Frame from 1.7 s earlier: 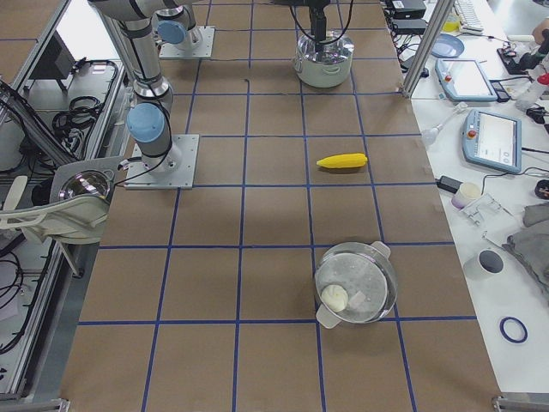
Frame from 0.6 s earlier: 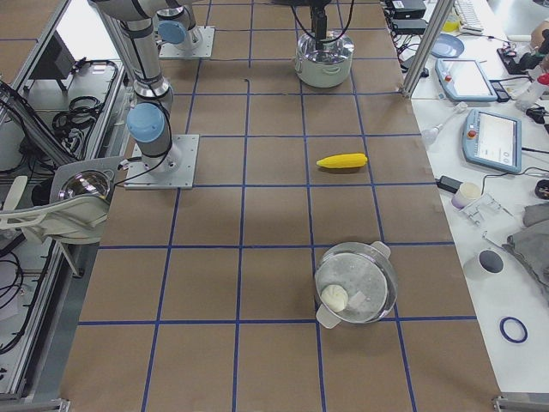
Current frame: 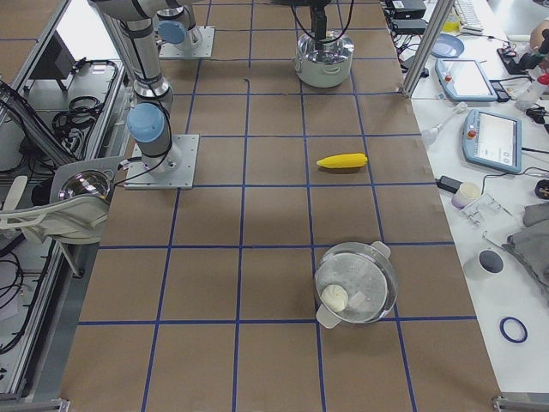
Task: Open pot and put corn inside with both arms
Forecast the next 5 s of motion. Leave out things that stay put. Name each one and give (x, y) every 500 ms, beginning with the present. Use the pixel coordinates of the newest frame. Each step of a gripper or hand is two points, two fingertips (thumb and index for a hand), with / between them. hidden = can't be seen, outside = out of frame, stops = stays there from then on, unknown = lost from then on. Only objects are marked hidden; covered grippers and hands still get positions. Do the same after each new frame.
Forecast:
human hand: (534, 48)/(531, 44) (533, 50)/(529, 46) (533, 51)/(528, 48) (533, 51)/(528, 48) (533, 51)/(528, 49) (532, 42)/(525, 44) (525, 7)/(514, 23) (525, 8)/(514, 24) (526, 10)/(515, 24) (527, 11)/(516, 24) (529, 13)/(517, 25)
robot's right gripper: (315, 33)/(319, 49) (315, 33)/(318, 49) (316, 33)/(319, 50) (319, 33)/(322, 49) (321, 34)/(323, 50) (323, 37)/(325, 54) (326, 38)/(328, 55) (324, 38)/(327, 55) (326, 39)/(328, 56) (336, 61)/(338, 77) (349, 92)/(351, 109)

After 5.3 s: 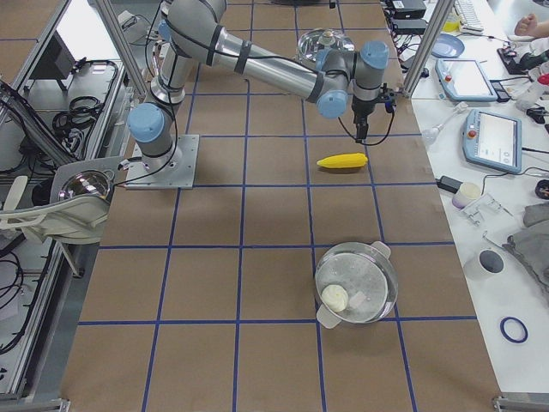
yellow corn cob: (342, 161) (342, 161) (342, 161) (342, 161) (343, 159) (343, 143) (334, 96) (326, 56) (321, 39) (320, 39) (323, 50)
glass pot lid: (325, 44) (325, 44) (325, 44) (325, 44) (327, 37) (332, 23) hidden hidden (303, 28) stops
human hand: (531, 15)/(518, 26) (525, 28)/(516, 35) (521, 38)/(515, 42) (520, 38)/(514, 43) (523, 33)/(515, 40) (528, 24)/(517, 34) (525, 33)/(517, 41) (523, 37)/(517, 44) (527, 28)/(518, 40) (526, 28)/(517, 39) (522, 33)/(514, 40)
robot's left gripper: (330, 1)/(333, 10) (337, 33)/(341, 44) (333, 34)/(335, 46) (327, 32)/(329, 43) (330, 31)/(332, 37) (334, 4)/(335, 10) outside (312, 14)/(311, 18) (306, 17)/(305, 23) outside outside
robot's right gripper: (356, 124)/(358, 142) (354, 148)/(356, 166) (350, 152)/(352, 169) (349, 153)/(352, 167) (350, 157)/(353, 165) (353, 145)/(355, 151) (346, 97)/(347, 102) (332, 44)/(332, 49) (323, 32)/(323, 37) (329, 33)/(328, 38) (333, 30)/(330, 43)

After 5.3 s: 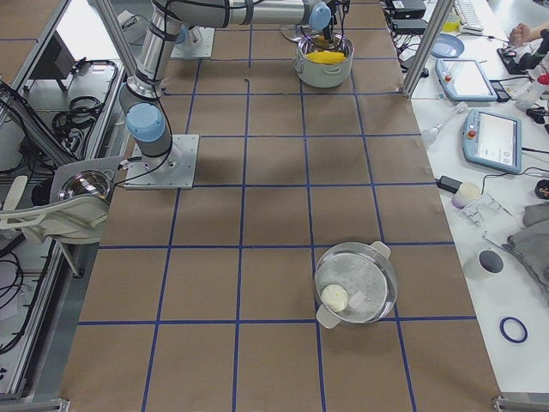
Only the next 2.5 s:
human hand: (519, 36)/(512, 41) (521, 31)/(512, 37) (522, 25)/(513, 33) (524, 20)/(513, 30) (525, 17)/(518, 19) (526, 14)/(524, 8)
robot's right gripper: (335, 27)/(332, 43) (340, 34)/(339, 50) (339, 51)/(341, 67) (320, 43)/(321, 60) (306, 34)/(308, 51) (303, 32)/(307, 50)

